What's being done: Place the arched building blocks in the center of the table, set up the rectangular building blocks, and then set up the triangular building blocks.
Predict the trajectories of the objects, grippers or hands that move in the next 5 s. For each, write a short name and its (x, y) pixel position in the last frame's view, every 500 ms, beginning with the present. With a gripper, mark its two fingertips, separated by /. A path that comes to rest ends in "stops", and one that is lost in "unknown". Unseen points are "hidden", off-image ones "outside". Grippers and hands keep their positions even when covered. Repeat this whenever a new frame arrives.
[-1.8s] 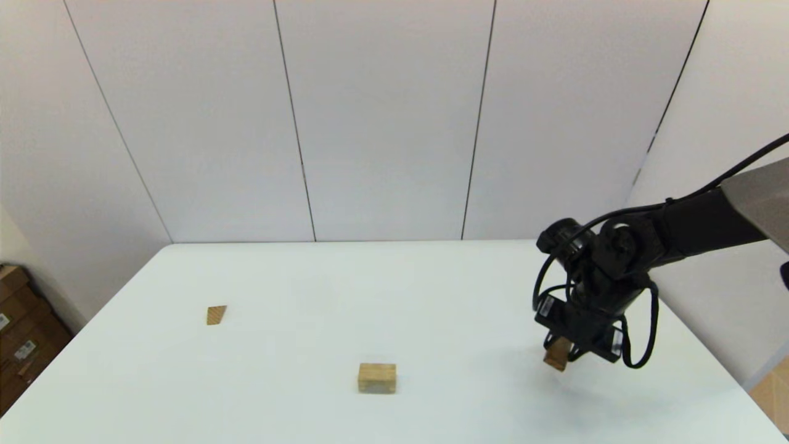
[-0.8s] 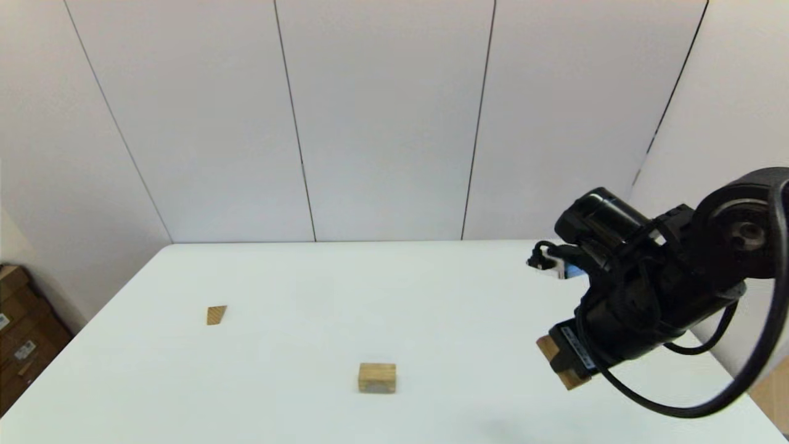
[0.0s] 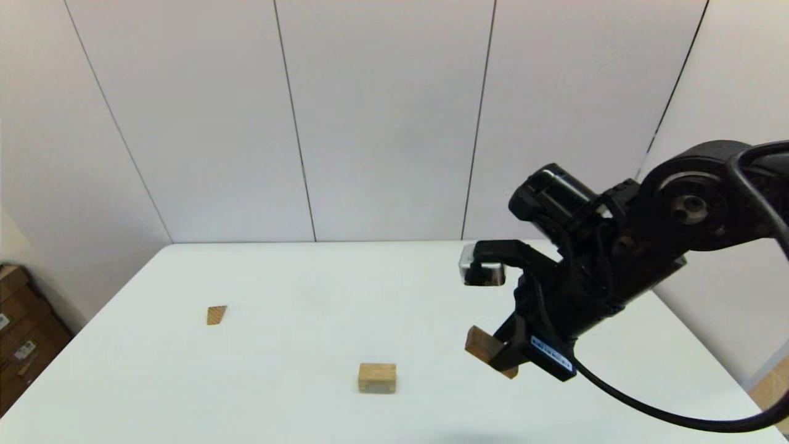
rectangular wooden block: (492, 353) (478, 343) (469, 339) (444, 356) (415, 370) (393, 371) (383, 368) stops
robot's right gripper: (497, 365)/(498, 350) (470, 347)/(470, 333) (477, 350)/(476, 335) (454, 369)/(452, 354) (421, 381)/(420, 365) (397, 382)/(396, 366) (386, 374)/(386, 360) stops

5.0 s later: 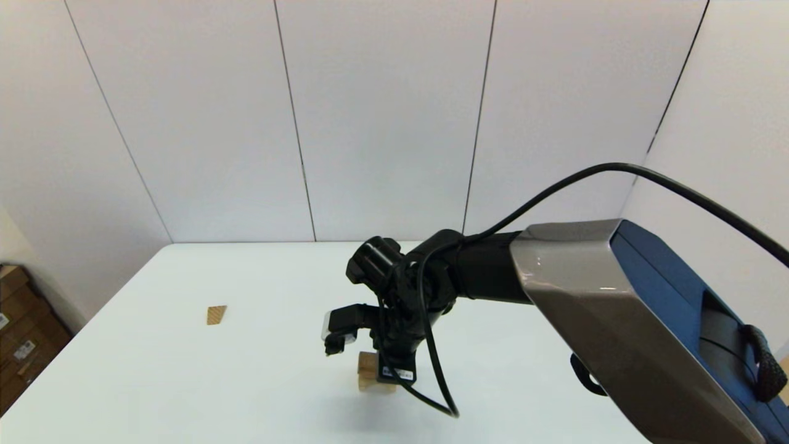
robot's right gripper: (382, 374)/(382, 360) (381, 375)/(381, 361) (381, 376)/(382, 362) (383, 376)/(383, 363) (382, 392)/(382, 349) (376, 375)/(379, 323) (406, 301)/(419, 253) (470, 255)/(501, 224) (505, 233)/(552, 218) (607, 244)/(665, 219) (770, 341)/outside

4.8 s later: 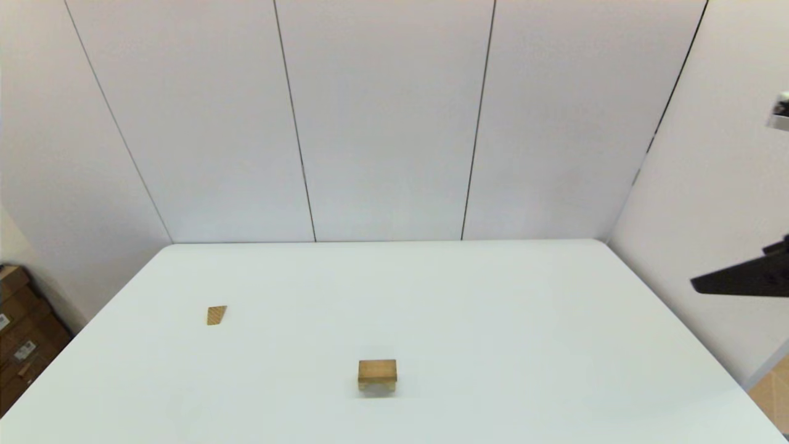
robot's right gripper: (699, 286)/(767, 256) outside outside outside outside outside/(595, 385) outside outside outside stops

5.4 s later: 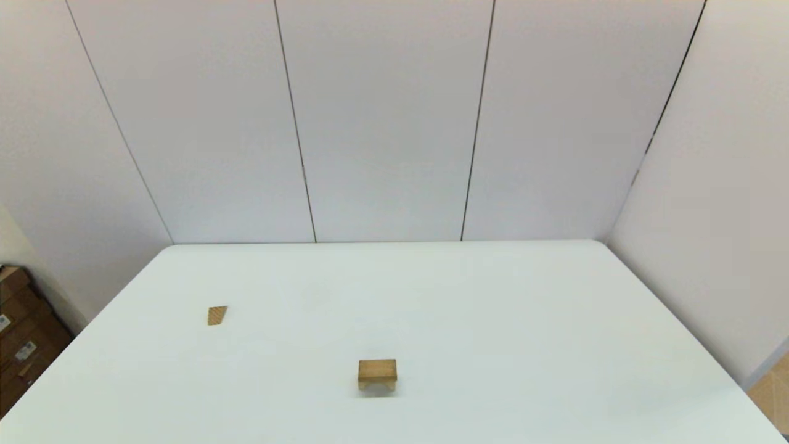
robot's left gripper: outside outside outside (35, 424)/(120, 420) (82, 382)/(161, 371) (124, 349)/(189, 342) (164, 321)/(218, 315) (186, 311)/(234, 305) (197, 315)/(243, 310) (202, 308)/(247, 302) (204, 305)/(249, 300)

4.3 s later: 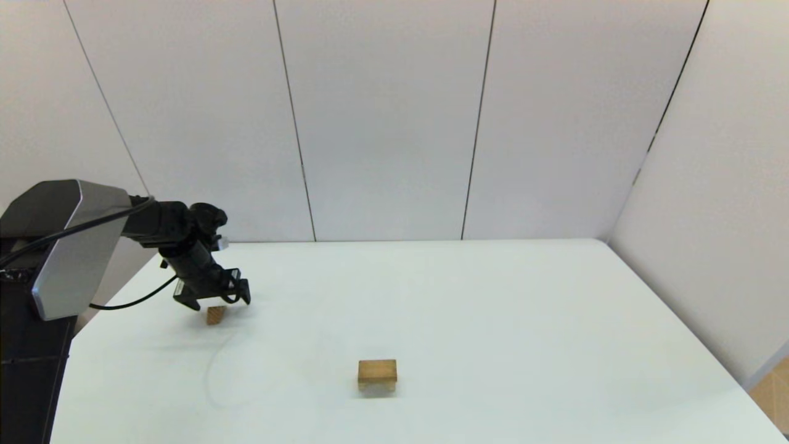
triangular wooden block: (216, 314) (216, 314) (216, 314) (216, 314) (216, 314) (208, 311) (204, 305) (242, 300) (300, 311) (349, 334) (372, 365)
robot's left gripper: (201, 310)/(247, 304) (203, 306)/(248, 300) (202, 309)/(247, 303) (206, 310)/(232, 307) (215, 309)/(224, 308) (209, 304)/(219, 303) (203, 304)/(212, 306) (247, 292)/(252, 297) (298, 300)/(301, 307) (369, 326)/(371, 336) (382, 355)/(383, 366)

